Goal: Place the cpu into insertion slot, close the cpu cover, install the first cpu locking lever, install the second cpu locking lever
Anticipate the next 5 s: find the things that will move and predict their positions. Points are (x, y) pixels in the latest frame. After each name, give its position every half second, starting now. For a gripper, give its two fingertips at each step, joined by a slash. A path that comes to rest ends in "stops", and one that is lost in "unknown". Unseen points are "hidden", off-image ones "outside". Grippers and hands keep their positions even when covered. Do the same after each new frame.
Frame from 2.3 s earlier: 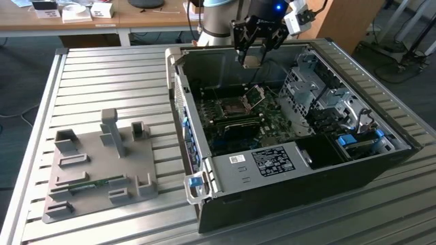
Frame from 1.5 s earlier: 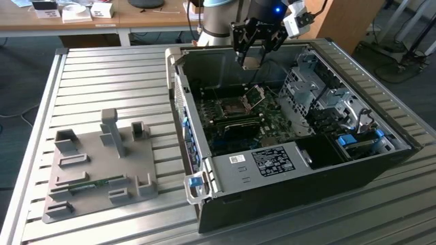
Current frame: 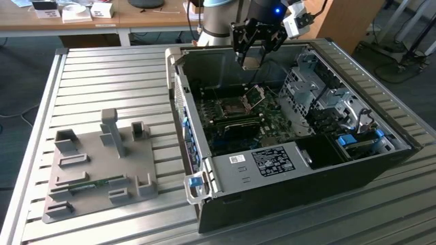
square CPU chip: (251, 63) (250, 65) (250, 67) (249, 68) (249, 69) (249, 69) stops
gripper: (256, 66)/(240, 67) (256, 68)/(240, 69) (255, 70)/(239, 71) (255, 70)/(239, 72) (255, 71)/(239, 73) (255, 72)/(239, 73) stops

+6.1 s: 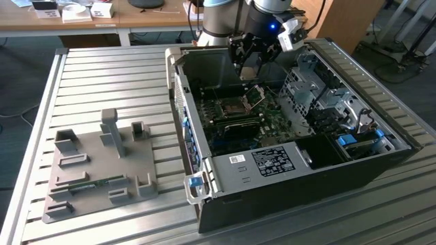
square CPU chip: (248, 73) (247, 75) (246, 77) (245, 79) (244, 81) (243, 83) (243, 84) (242, 87) (241, 89) (240, 91) (240, 93)
gripper: (254, 75)/(238, 77) (252, 75)/(237, 77) (251, 77)/(235, 79) (250, 80)/(235, 81) (249, 82)/(234, 84) (248, 85)/(233, 87) (248, 85)/(233, 87) (248, 88)/(233, 89) (247, 90)/(233, 92) (247, 92)/(232, 94) (246, 93)/(232, 95)

